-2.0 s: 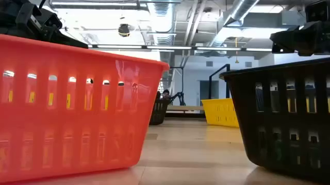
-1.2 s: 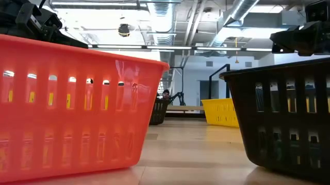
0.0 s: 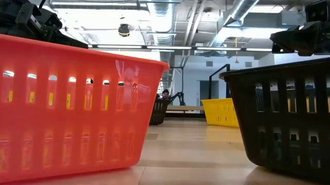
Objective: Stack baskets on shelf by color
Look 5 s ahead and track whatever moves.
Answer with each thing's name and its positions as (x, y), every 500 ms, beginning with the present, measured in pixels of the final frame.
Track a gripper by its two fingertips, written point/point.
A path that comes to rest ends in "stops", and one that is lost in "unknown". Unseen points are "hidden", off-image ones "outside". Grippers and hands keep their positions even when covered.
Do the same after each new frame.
robot's left gripper: (87, 49)/(87, 49) (87, 49)/(87, 49) (87, 49)/(87, 49) (87, 49)/(87, 49) (87, 49)/(87, 49) (87, 49)/(87, 49) (87, 49)/(87, 49) (90, 20)/(89, 18) outside outside outside
robot's right gripper: (274, 38)/(270, 39) (274, 38)/(270, 39) (274, 38)/(270, 39) (274, 38)/(270, 39) (274, 38)/(270, 39) (274, 38)/(270, 39) (274, 23)/(271, 25) outside outside outside (243, 18)/(252, 20)

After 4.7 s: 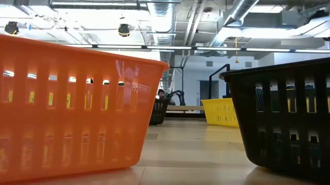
orange plastic basket: hidden hidden hidden hidden hidden hidden hidden (227, 12) (186, 35) (190, 63) (194, 85)
robot's left gripper: outside outside (106, 1)/outside (108, 14)/(112, 11) (107, 15)/(112, 12) (107, 15)/(112, 12) (107, 15)/(112, 12) (108, 15)/(112, 12) (108, 15)/(112, 12) (103, 20)/(107, 18) (100, 25)/(104, 23)
robot's right gripper: outside (256, 34)/(265, 35) (277, 78)/(286, 78) (276, 99)/(287, 99) (280, 106)/(292, 105) (287, 118)/(288, 117) (265, 65)/(265, 65) outside (194, 44)/(194, 44) (199, 80)/(199, 80) (205, 90)/(205, 90)

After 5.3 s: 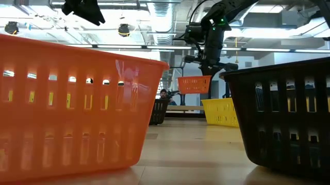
orange plastic basket: (194, 85) (187, 71) (168, 48) (163, 69) (175, 91) (181, 96) (185, 96) (189, 96) (187, 96) (180, 96) (169, 96)
robot's right gripper: (204, 91)/(204, 91) (197, 77)/(197, 77) (175, 55)/(175, 55) (169, 84)/(169, 84) (185, 95)/(185, 95) (196, 103)/(196, 103) (204, 102)/(204, 102) (205, 102)/(206, 102) (200, 100)/(205, 101) (186, 95)/(193, 97) (175, 91)/(182, 94)

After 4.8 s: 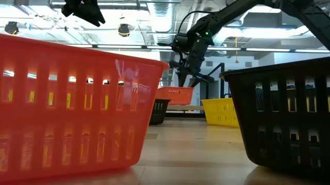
orange plastic basket: (173, 96) (163, 96) (162, 96) (162, 96) (162, 96) (161, 96) (160, 96) (159, 96) (159, 97) (162, 96) (167, 96)
robot's right gripper: (178, 92)/(185, 95) (172, 90)/(179, 93) (168, 79)/(175, 83) (161, 69)/(161, 70) (165, 75)/(165, 75) (166, 93)/(166, 93) (154, 64)/(154, 64) (172, 71)/(172, 71) (155, 87)/(155, 87) (165, 91)/(165, 91) (176, 93)/(176, 93)

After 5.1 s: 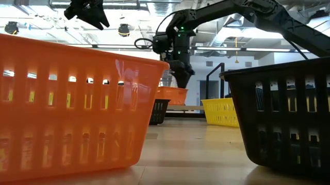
orange plastic basket: (169, 96) (172, 96) (174, 96) (174, 96) (174, 96) (175, 96) stops
robot's left gripper: (103, 30)/(108, 28) (103, 30)/(108, 28) (103, 30)/(108, 28) (103, 30)/(108, 28) (103, 30)/(108, 28) (103, 30)/(108, 28) (103, 30)/(108, 28) (99, 34)/(104, 31) (29, 40)/(28, 34) outside outside
robot's right gripper: (183, 93)/(183, 93) (192, 88)/(192, 88) (174, 81)/(174, 81) (169, 83)/(169, 83) (172, 86)/(172, 86) (173, 96)/(173, 96) (186, 98)/(186, 98) (176, 74)/(176, 74) (197, 6)/(197, 6) outside outside

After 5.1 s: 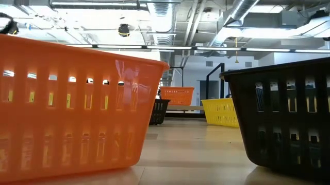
orange plastic basket: hidden hidden hidden hidden hidden (113, 15) (121, 20) (133, 27) (142, 32) (147, 31) (148, 31)
yellow plastic basket: (58, 113) (58, 113) (58, 113) (74, 113) (114, 112) (154, 111) (170, 111) stops
robot's left gripper: outside outside outside outside outside (88, 15)/(88, 15) (120, 19)/(120, 19) (123, 25)/(123, 25) (134, 27)/(134, 27) (137, 27)/(137, 27) (138, 27)/(138, 27)
robot's right gripper: outside outside outside outside outside outside outside (169, 7)/(171, 7) (157, 1)/(161, 1) (158, 23)/(163, 22) (161, 30)/(161, 30)

